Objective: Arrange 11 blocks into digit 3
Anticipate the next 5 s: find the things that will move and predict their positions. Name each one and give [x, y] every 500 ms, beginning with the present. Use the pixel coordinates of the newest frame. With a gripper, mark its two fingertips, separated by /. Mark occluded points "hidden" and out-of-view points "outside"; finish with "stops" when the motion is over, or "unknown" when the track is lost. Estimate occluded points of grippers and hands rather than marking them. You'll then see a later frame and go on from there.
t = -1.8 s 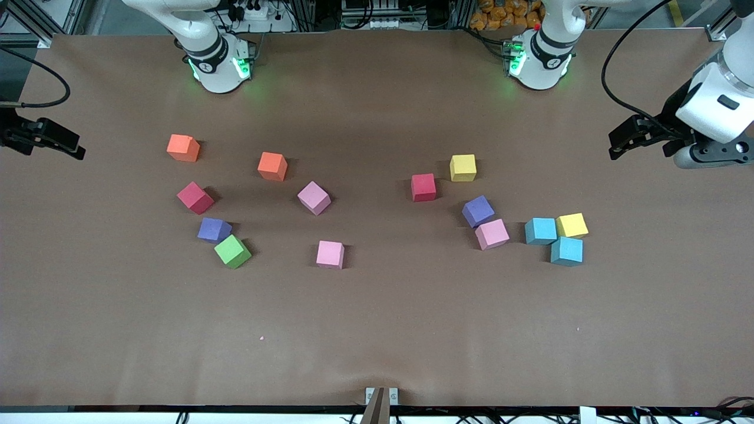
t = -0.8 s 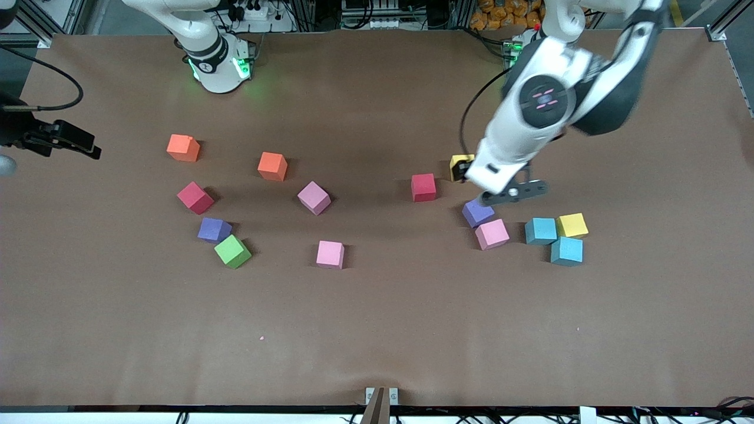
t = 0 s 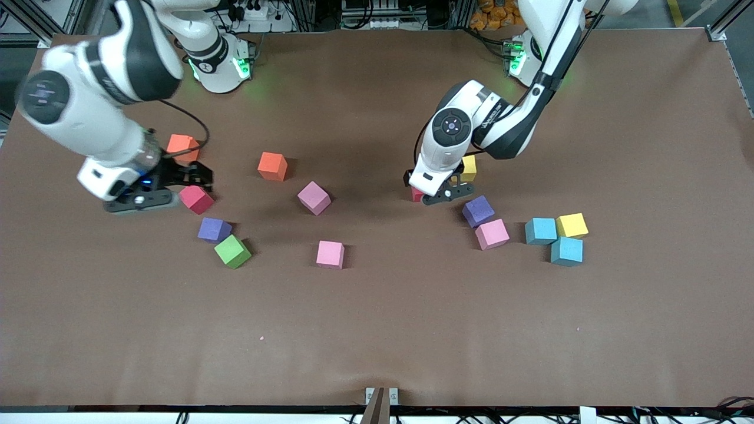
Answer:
red cube: [423, 187] hidden hidden hidden [373, 135] stops
robot's left gripper: [414, 185]/[445, 177] [407, 186]/[437, 179] [411, 187]/[438, 181] [408, 185]/[425, 181] [370, 141]/[387, 140] [362, 125]/[379, 125] [363, 126]/[379, 124] [361, 128]/[380, 126] [357, 128]/[387, 125] [406, 162]/[439, 150] [451, 172]/[483, 160]
robot's right gripper: [172, 195]/[210, 188] [239, 190]/[272, 178] [276, 198]/[305, 182] [305, 200]/[330, 181] [304, 200]/[327, 180] [300, 206]/[323, 187] [298, 209]/[321, 190] [297, 209]/[320, 190] [295, 211]/[318, 192] [303, 212]/[317, 200] [312, 193]/[323, 179]

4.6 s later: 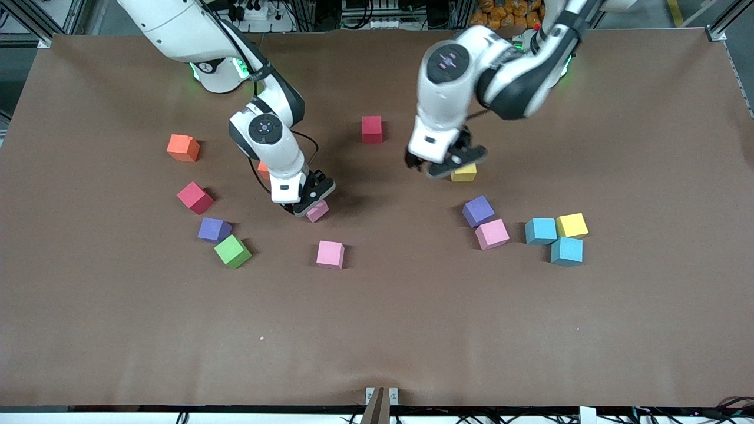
pink cube: [313, 206] [322, 185] [333, 167] [338, 153] [341, 145] [345, 137] [349, 131] stops
yellow cube: [463, 167] hidden hidden [463, 167] [463, 167] [463, 167] [462, 167] [455, 159] [450, 152] [444, 147] [439, 141]
robot's left gripper: [418, 168]/[451, 155] [453, 171]/[485, 159] [459, 170]/[492, 165] [451, 169]/[482, 165] [451, 169]/[481, 165] [453, 171]/[480, 167] [454, 170]/[472, 166] [448, 161]/[462, 150] [443, 156]/[452, 141] [441, 152]/[447, 136] [437, 148]/[442, 132]
robot's right gripper: [304, 212]/[318, 200] [315, 190]/[325, 174] [333, 173]/[338, 156] [335, 161]/[337, 145] [341, 154]/[341, 138] [342, 147]/[343, 132] [348, 139]/[347, 124] stops

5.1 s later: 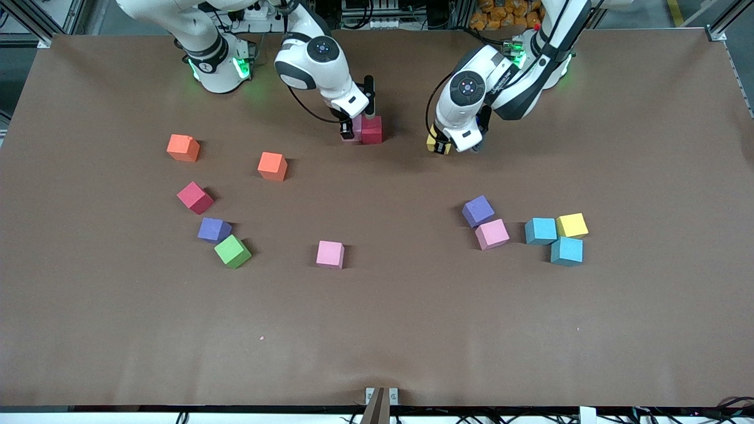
yellow cube: [439, 140] [429, 138] [422, 138] [418, 139] [413, 138] [407, 136] [402, 132] [398, 130] stops
robot's left gripper: [437, 147]/[441, 131] [428, 144]/[430, 128] [421, 145]/[422, 129] [418, 145]/[418, 129] [412, 146]/[411, 130] [406, 143]/[405, 127] [399, 139]/[399, 123] [396, 138]/[396, 122] stops
robot's right gripper: [350, 137]/[350, 122] [350, 141]/[349, 116] [345, 142]/[346, 118] [341, 140]/[341, 116] [327, 143]/[328, 118] [284, 168]/[293, 142] [248, 186]/[260, 159] [254, 187]/[259, 159] [260, 177]/[264, 149] [272, 176]/[276, 149] [269, 178]/[274, 151]

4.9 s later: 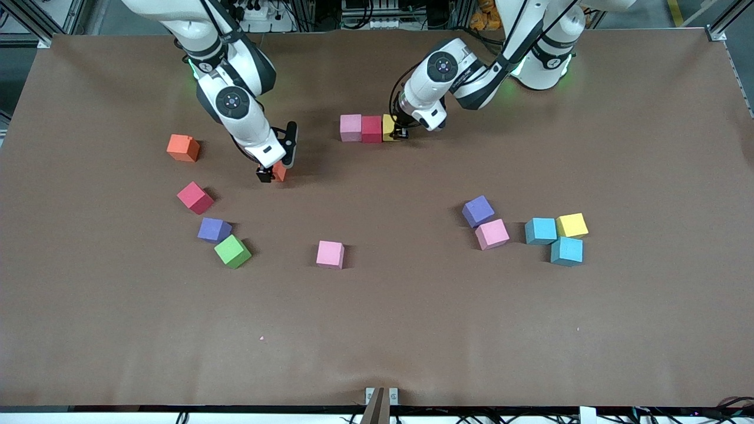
orange cube: [272, 166] [272, 166] [272, 167] [282, 164] [292, 160] [302, 157] [323, 148] [341, 146] [347, 150] stops
robot's left gripper: [392, 136]/[391, 120] [391, 135]/[390, 119] [391, 135]/[390, 119] [389, 137]/[389, 110] [391, 129]/[392, 101] [414, 165]/[432, 138] [438, 200]/[466, 182] [444, 212]/[475, 199] [468, 220]/[497, 206] [464, 215]/[491, 201] [465, 214]/[492, 200]
robot's right gripper: [271, 178]/[275, 151] [264, 179]/[270, 153] [265, 178]/[271, 152] [268, 179]/[274, 153] [266, 179]/[271, 162] [294, 165]/[306, 150] [307, 151]/[325, 145] [332, 143]/[350, 142] [337, 158]/[355, 158] [341, 151]/[359, 151] [340, 150]/[358, 150]

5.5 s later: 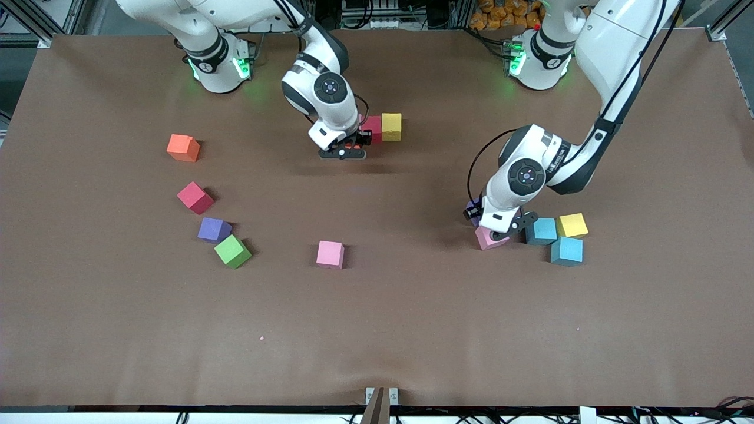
purple cube: [477, 211] [470, 211] [462, 211] [452, 210] [443, 208] [417, 195] [379, 188] [367, 183] [360, 178] [353, 173] [351, 169]
robot's left gripper: [471, 215]/[492, 204] [470, 217]/[485, 207] [450, 211]/[467, 203] [442, 210]/[459, 202] [432, 207]/[450, 200] [412, 194]/[431, 187] [378, 187]/[396, 182] [359, 182]/[377, 177] [353, 171]/[370, 168] [342, 171]/[359, 168] [340, 167]/[357, 165]
robot's right gripper: [342, 147]/[359, 147] [342, 146]/[359, 146] [342, 146]/[359, 146] [340, 146]/[361, 146] [335, 146]/[364, 146] [309, 183]/[340, 185] [298, 229]/[329, 232] [287, 259]/[319, 261] [294, 264]/[325, 267] [305, 258]/[337, 259] [305, 260]/[336, 259]

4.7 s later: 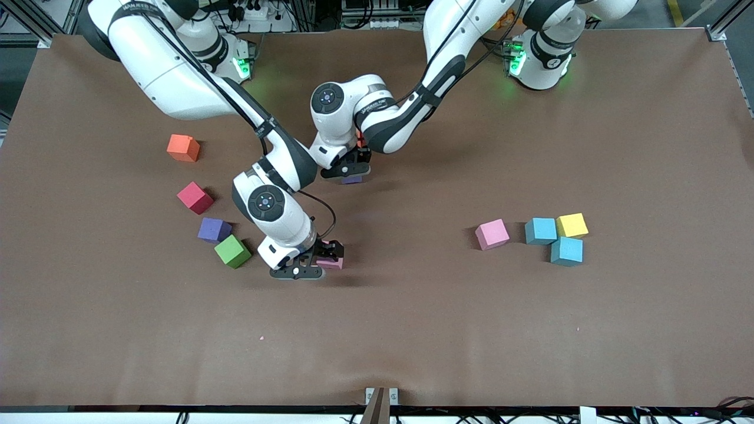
pink cube: [330, 254] [330, 254] [330, 254] [330, 254] [330, 254] [330, 254] [330, 254] [330, 254] [330, 254] [334, 234] [340, 208]
robot's left gripper: [340, 169]/[357, 166] [340, 167]/[357, 165] [339, 163]/[356, 162] [340, 162]/[358, 161] [333, 161]/[362, 159] [339, 154]/[371, 151] [385, 182]/[419, 174] [450, 219]/[483, 209] [479, 238]/[509, 226] stops
robot's right gripper: [304, 259]/[335, 259] [305, 260]/[336, 259] [305, 260]/[336, 260] [305, 261]/[336, 260] [301, 261]/[333, 261] [307, 259]/[338, 259] [313, 254]/[344, 254] [315, 257]/[345, 257] [319, 258]/[341, 259] [320, 247]/[339, 248] [338, 201]/[358, 200]

